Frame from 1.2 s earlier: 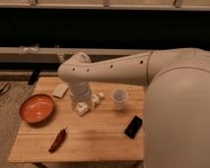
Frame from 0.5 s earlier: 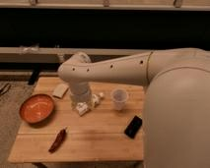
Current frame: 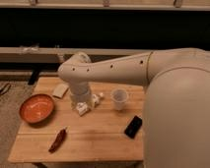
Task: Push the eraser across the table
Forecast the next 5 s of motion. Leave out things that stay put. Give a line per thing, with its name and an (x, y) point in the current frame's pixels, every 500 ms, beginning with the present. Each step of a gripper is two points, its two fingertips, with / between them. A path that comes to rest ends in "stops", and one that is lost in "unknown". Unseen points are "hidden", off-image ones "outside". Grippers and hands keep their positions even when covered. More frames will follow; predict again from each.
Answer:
black rectangular eraser: (134, 127) (134, 127) (134, 127) (134, 127) (134, 127) (134, 127) (134, 127) (134, 127) (134, 127) (134, 127) (129, 131)
robot's right gripper: (73, 110)/(94, 108) (73, 110)/(94, 108) (73, 110)/(94, 108) (74, 110)/(95, 108) (98, 107)/(117, 107) (116, 111)/(134, 111) (125, 114)/(142, 114) (129, 117)/(146, 116) (129, 117)/(145, 117) (125, 118)/(141, 117) (120, 122)/(136, 121)

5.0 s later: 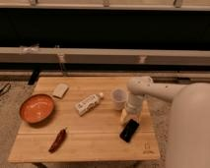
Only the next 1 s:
black rectangular eraser: (129, 131) (123, 136) (119, 139)
robot's right gripper: (120, 122)/(136, 121) (115, 127)/(131, 125) (106, 133)/(122, 130)

